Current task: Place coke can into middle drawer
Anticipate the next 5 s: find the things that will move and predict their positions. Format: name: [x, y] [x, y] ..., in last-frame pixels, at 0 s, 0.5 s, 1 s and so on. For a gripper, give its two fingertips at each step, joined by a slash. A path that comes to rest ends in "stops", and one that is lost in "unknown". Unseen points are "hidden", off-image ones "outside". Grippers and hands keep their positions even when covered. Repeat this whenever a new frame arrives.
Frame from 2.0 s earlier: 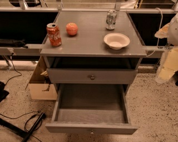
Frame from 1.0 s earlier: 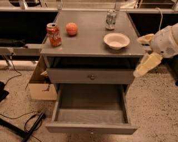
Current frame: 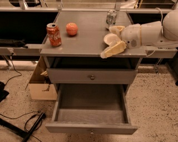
red Coca-Cola can: [54, 35] [54, 35] [54, 35] [54, 35] [54, 35] [54, 35] [54, 35] [54, 34] [55, 33] [58, 32] [59, 40]
robot gripper: [102, 56]/[110, 29] [87, 45]/[97, 23] [74, 38]/[88, 19] [61, 32]/[78, 17] [52, 32]/[69, 17] [46, 33]/[63, 20] [43, 34]/[55, 24] [44, 32]/[52, 25] [46, 30]/[53, 24] [49, 28]/[57, 22] [49, 37]/[59, 29]

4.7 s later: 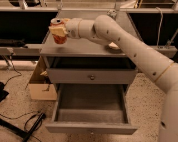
red Coca-Cola can: [58, 31] [59, 44] [62, 58] [68, 73] [73, 87] [73, 89] [74, 90] [76, 92] [78, 98] [81, 103] [81, 105]
robot gripper: [50, 28]/[58, 21] [49, 41]/[59, 32] [54, 56]/[63, 47] [60, 71]/[68, 63] [66, 87]/[73, 79] [66, 88]/[73, 80] [68, 89]/[74, 82] [70, 93]/[75, 84] [73, 99]/[78, 90] [76, 104]/[81, 96] [77, 106]/[81, 97]

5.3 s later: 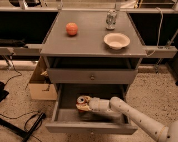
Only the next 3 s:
red Coca-Cola can: [81, 105] [82, 106] [83, 108] stops
robot gripper: [77, 106]/[81, 97] [77, 108]/[82, 96] [77, 116]/[84, 93] [78, 116]/[85, 92] [81, 119]/[85, 90] [88, 127]/[88, 93] [93, 136]/[88, 97]

